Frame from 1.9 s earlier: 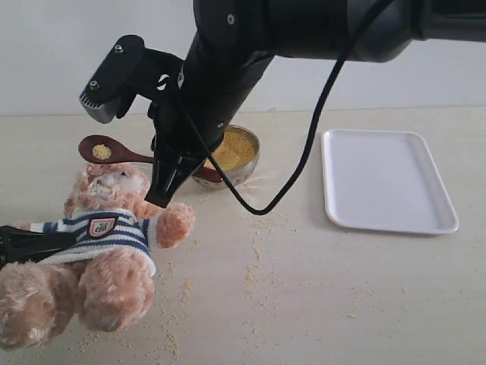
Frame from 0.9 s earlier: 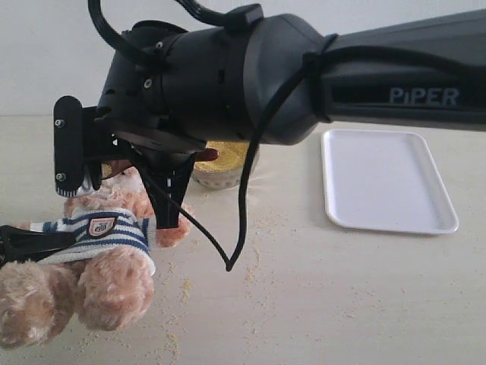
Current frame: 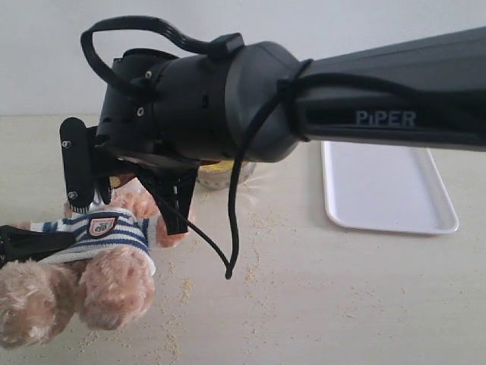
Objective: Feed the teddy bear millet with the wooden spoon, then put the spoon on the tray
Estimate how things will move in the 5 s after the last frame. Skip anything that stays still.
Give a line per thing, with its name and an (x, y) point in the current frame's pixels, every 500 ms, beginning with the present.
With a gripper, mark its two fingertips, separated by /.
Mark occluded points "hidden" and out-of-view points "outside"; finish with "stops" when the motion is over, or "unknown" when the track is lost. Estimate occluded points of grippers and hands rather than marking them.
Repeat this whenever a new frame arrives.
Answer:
dark wooden spoon: (158, 169) hidden hidden hidden hidden hidden (240, 84) (246, 108) (252, 140) (251, 151) (251, 157)
robot's right gripper: (173, 172)/(172, 161) (159, 167)/(157, 156) (150, 161)/(147, 149) (157, 154)/(152, 142) (157, 154)/(152, 142) (164, 151)/(159, 140) (198, 106)/(200, 93) (283, 110)/(284, 101) (261, 142)/(260, 133) (268, 155)/(267, 147) (265, 164)/(266, 155)

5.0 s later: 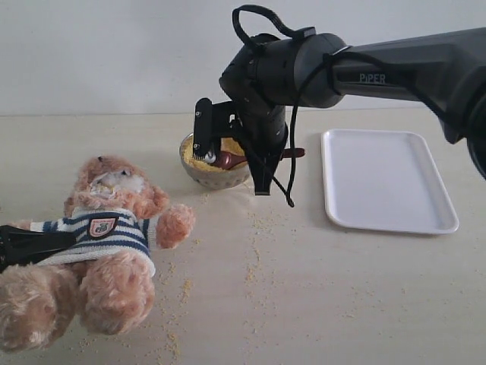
dark wooden spoon: (251, 157) (248, 158) (245, 151) (251, 155) (263, 143) (245, 133) (182, 167) (185, 152) (168, 166) (157, 179) (151, 167)
robot's right gripper: (265, 164)/(266, 155) (260, 166)/(262, 158) (257, 161)/(260, 153) (262, 165)/(266, 158) (269, 154)/(276, 148) (253, 145)/(260, 140) (194, 180)/(202, 172) (197, 165)/(204, 157) (165, 172)/(172, 162) (175, 190)/(180, 179) (169, 178)/(173, 167)

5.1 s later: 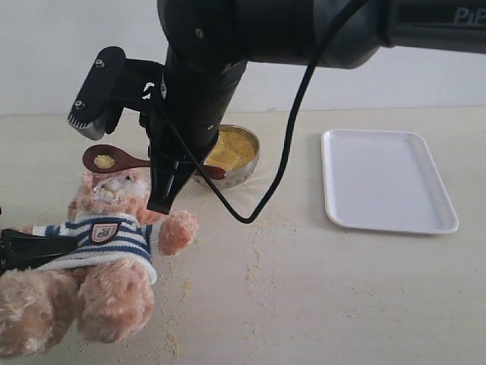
dark wooden spoon: (150, 164) (163, 173) (171, 182) hidden hidden (152, 169) (152, 170) (154, 157) (253, 113) (310, 100) (339, 91)
teddy bear in striped sweater: (93, 256) (93, 255) (93, 255) (93, 254) (93, 254) (93, 254) (93, 254) (93, 254) (93, 255) (93, 256) (87, 228)
robot's left gripper: (79, 259)/(80, 246) (79, 258)/(80, 245) (79, 258)/(80, 245) (78, 257)/(80, 244) (78, 257)/(80, 244) (78, 257)/(80, 244) (78, 257)/(80, 244) (78, 257)/(80, 244) (78, 256)/(79, 243) (77, 254)/(79, 242) (70, 221)/(72, 212)
robot's right gripper: (169, 175)/(173, 164) (182, 180)/(184, 169) (185, 189)/(185, 177) (164, 175)/(163, 163) (169, 164)/(167, 152) (167, 176)/(163, 164) (169, 174)/(167, 162) (176, 171)/(176, 159) (268, 132)/(277, 123) (311, 120)/(321, 117) (348, 103)/(358, 100)

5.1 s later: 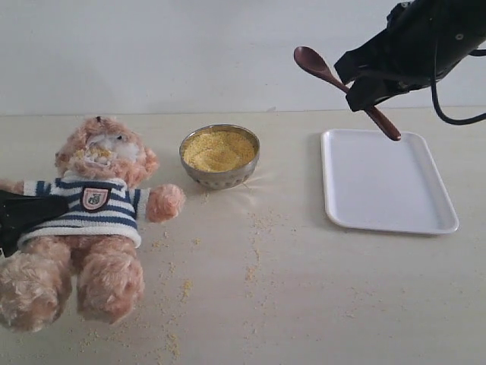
teddy bear in striped sweater: (86, 221) (80, 234) (84, 241) (89, 238) (91, 233) stops
robot's left gripper: (68, 214)/(71, 205) (60, 225)/(65, 218) (64, 235)/(69, 227) (57, 246)/(77, 214) (57, 228)/(69, 194) outside outside outside stops

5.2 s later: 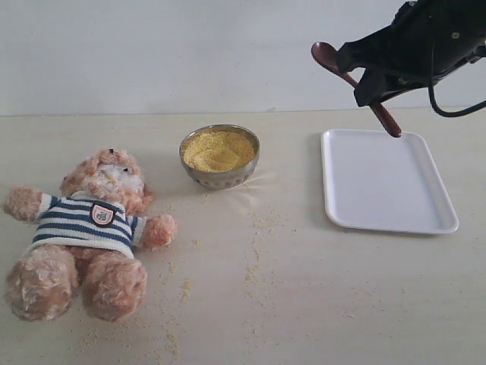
dark wooden spoon: (354, 86) (371, 62) (386, 83) (399, 146) (405, 167) (396, 178) (396, 180) stops
robot's right gripper: (356, 100)/(366, 99) (377, 102)/(388, 101) (378, 98)/(388, 96) (413, 165)/(423, 164) (402, 187)/(411, 186) (397, 192)/(406, 191) (397, 192)/(406, 191) (396, 199)/(405, 198) (401, 161)/(425, 160) outside outside

